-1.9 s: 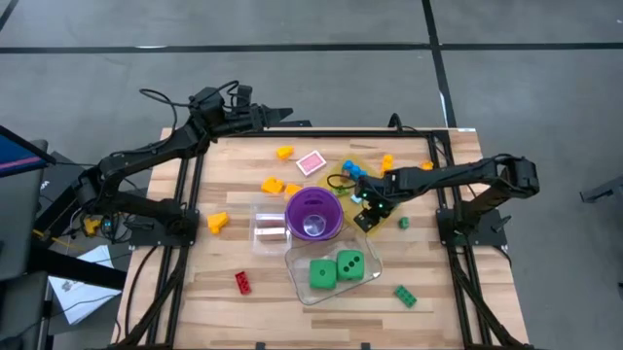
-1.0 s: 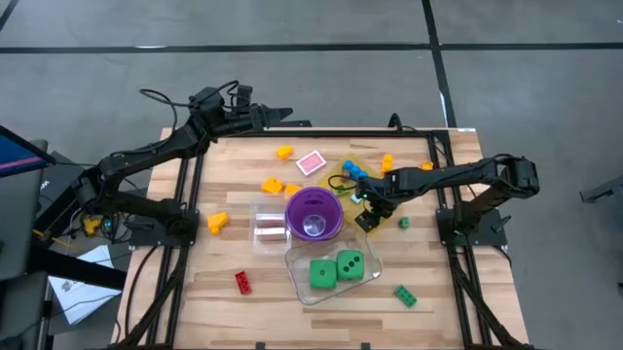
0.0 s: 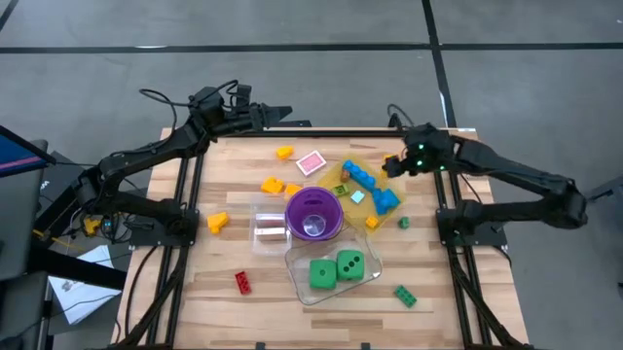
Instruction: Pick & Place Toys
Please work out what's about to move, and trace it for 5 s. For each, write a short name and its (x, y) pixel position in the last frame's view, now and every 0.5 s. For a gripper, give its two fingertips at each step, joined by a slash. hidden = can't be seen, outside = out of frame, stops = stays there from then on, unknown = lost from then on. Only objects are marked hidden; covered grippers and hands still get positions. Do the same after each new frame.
small yellow cube: hidden hidden (426, 166) (426, 166) hidden hidden hidden hidden hidden (383, 180) hidden
robot's right gripper: (382, 167)/(393, 165) (405, 160)/(418, 159) (412, 163)/(426, 162) (419, 160)/(430, 161) (421, 170)/(430, 170) (424, 168)/(430, 168) (423, 170)/(425, 170) (418, 168)/(420, 168) (396, 172)/(398, 171) (377, 188)/(378, 187) (380, 201)/(381, 200)

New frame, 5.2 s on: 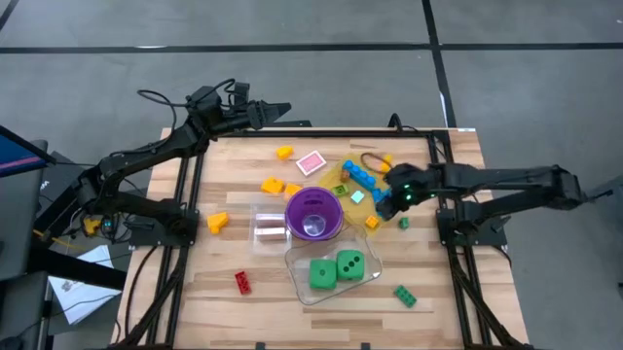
robot's right gripper: (377, 209)/(378, 208) (374, 215)/(375, 214) (370, 217)/(374, 215) (368, 218)/(374, 215) (375, 204)/(383, 206) (384, 212)/(391, 212) (408, 220)/(418, 219) (395, 185)/(406, 188) (381, 161)/(390, 165) (382, 166)/(392, 169) (385, 171)/(393, 173)

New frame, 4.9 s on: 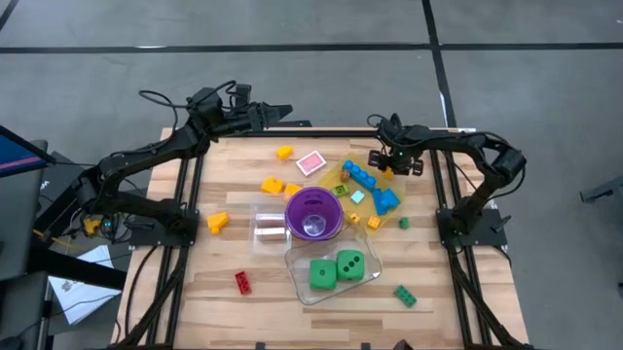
yellow building block: (389, 168) (394, 153) (386, 164) (373, 186) (368, 201) (364, 206) stops
robot's right gripper: (383, 171)/(393, 173) (392, 160)/(399, 161) (383, 169)/(387, 165) (377, 197)/(381, 192) (369, 214)/(373, 209) (366, 218)/(371, 214) (365, 219)/(373, 212) (362, 217)/(369, 210) (362, 215)/(369, 209) (362, 208)/(369, 202) (377, 170)/(384, 167)

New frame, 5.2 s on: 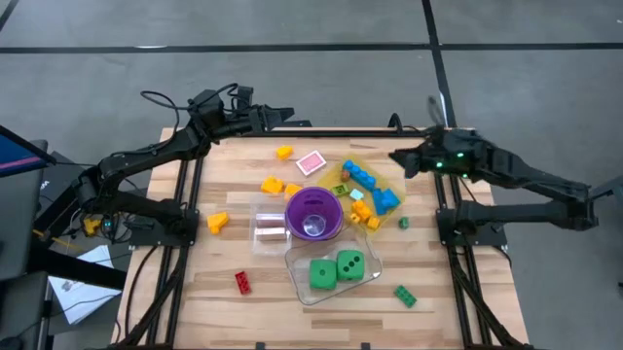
yellow stepped building block: (217, 222) (217, 222) (217, 222) (217, 222) (217, 222) (217, 222) (217, 222) (218, 222) (221, 219) (233, 208) (246, 197)
robot's left gripper: (294, 110)/(294, 111) (280, 105)/(283, 113) (245, 165)/(251, 182) (221, 197)/(223, 220) (213, 203)/(215, 225) (213, 208)/(215, 230) (214, 211)/(215, 232) (211, 215)/(213, 236) (212, 218)/(213, 233) (209, 216)/(211, 232) (201, 216)/(205, 231)
robot's right gripper: (388, 155)/(394, 152) (401, 143)/(407, 140) (403, 143)/(409, 139) stops

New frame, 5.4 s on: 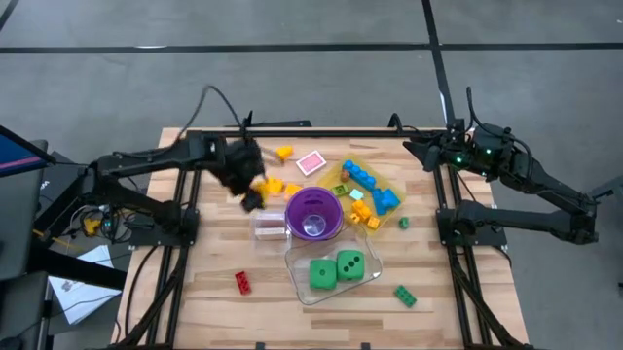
yellow stepped building block: (256, 189) (294, 142) (325, 103) (324, 100) (324, 97) (328, 104) (329, 108) (349, 90) (371, 129) (390, 196) (377, 216)
robot's left gripper: (254, 199)/(261, 209) (312, 133)/(314, 133) (332, 108)/(331, 101) (330, 102)/(328, 95) (331, 103)/(329, 95) (336, 113)/(334, 106) (336, 114)/(334, 106) (335, 116)/(335, 109) (323, 99)/(323, 94) (313, 92)/(315, 90) (313, 98)/(315, 96)
robot's right gripper: (403, 143)/(409, 138) (393, 135)/(398, 126) (360, 106)/(370, 93) (338, 106)/(347, 91) (332, 108)/(341, 92) (323, 116)/(331, 100) (324, 115)/(329, 107) (341, 92)/(347, 86) (366, 137)/(371, 131) (389, 202)/(391, 196) (380, 224)/(379, 216)

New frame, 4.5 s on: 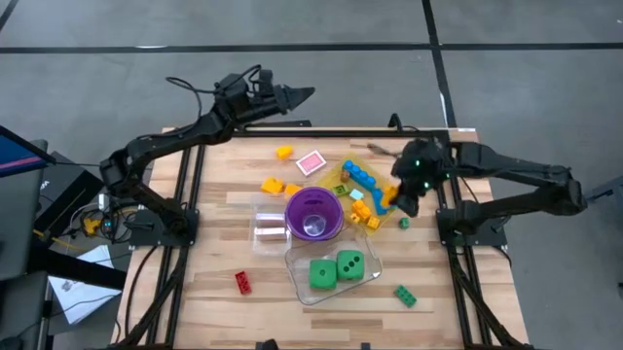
yellow stepped building block: (390, 196) (377, 216) (371, 219) stops
robot's left gripper: (313, 92)/(315, 90) (313, 98)/(315, 96) (314, 100)/(316, 99) (314, 101)/(316, 99) (314, 101)/(316, 99) (314, 101)/(316, 99) (314, 101)/(316, 100) (314, 101)/(316, 100) (311, 95)/(313, 97) (301, 101)/(309, 107) (281, 95)/(294, 109)
robot's right gripper: (389, 202)/(391, 196) (380, 224)/(379, 216) (372, 223)/(371, 216) (372, 222)/(371, 215) (374, 226)/(374, 218) (375, 227)/(375, 218) (374, 228)/(375, 218) (368, 199)/(371, 191) (392, 139)/(395, 133) (400, 128)/(404, 121) (400, 128)/(404, 120)

